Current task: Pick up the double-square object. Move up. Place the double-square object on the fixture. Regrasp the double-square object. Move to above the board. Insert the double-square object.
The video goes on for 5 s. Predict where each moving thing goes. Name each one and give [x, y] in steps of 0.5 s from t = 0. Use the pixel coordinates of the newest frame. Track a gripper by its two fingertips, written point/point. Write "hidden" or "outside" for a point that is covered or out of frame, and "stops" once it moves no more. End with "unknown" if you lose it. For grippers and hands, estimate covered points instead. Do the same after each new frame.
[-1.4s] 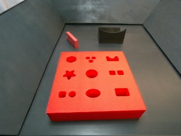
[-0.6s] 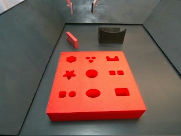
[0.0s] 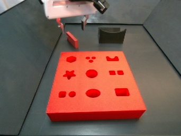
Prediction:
red double-square peg: [72, 40] [71, 40] [70, 41] [69, 41] [70, 41] [69, 36] [68, 26] [66, 16] [68, 7] [74, 0] [87, 0]
gripper: [83, 30]/[66, 33] [84, 38]/[68, 42] [78, 45]/[62, 48] [75, 46]/[68, 47] [75, 46]/[68, 48] [75, 42]/[68, 44] [75, 35]/[67, 36] [74, 24]/[65, 25] [72, 10]/[63, 11] [82, 2]/[72, 3] outside

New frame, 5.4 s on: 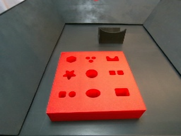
red double-square peg: [96, 0] [104, 0] [108, 1] [112, 2] [113, 9] [113, 19] [112, 26] [112, 26] stops
gripper: outside [108, 3]/[99, 4] [115, 3]/[106, 4] [120, 4]/[111, 4] [119, 9]/[110, 9] [117, 24]/[109, 23] [117, 31]/[109, 30] [122, 29]/[105, 29] [125, 16]/[107, 15] [128, 6]/[108, 4] [130, 2]/outside

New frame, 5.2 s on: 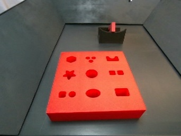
red double-square peg: [112, 27] [112, 27] [112, 27] [112, 27] [112, 27] [112, 27] [112, 27] [112, 27] [112, 27] [112, 23] [112, 12]
gripper: [130, 2]/outside [129, 1]/outside outside outside outside [123, 5]/[104, 3] [120, 19]/[103, 18] [119, 29]/[103, 29] [119, 30]/[103, 31] [115, 27]/[108, 27] [116, 14]/[108, 13]

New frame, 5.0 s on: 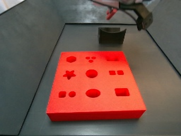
red double-square peg: [112, 12] [112, 4] hidden hidden hidden hidden [90, 0] [103, 11] [110, 19] [110, 29] [115, 37]
gripper: [116, 14]/[108, 13] outside outside outside outside outside outside outside [123, 11]/[104, 8] [120, 29]/[105, 23] [120, 38]/[110, 31]

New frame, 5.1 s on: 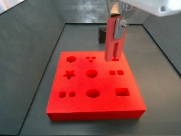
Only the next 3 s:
red double-square peg: [116, 38] [123, 46] [124, 49] [122, 53] [121, 57] [120, 57] [117, 58]
gripper: [121, 39]/[111, 32] [124, 49]/[119, 41] [122, 54]/[118, 46] [126, 55]/[122, 47] [124, 60]/[120, 53] [123, 58]/[119, 50] [121, 61]/[117, 53]

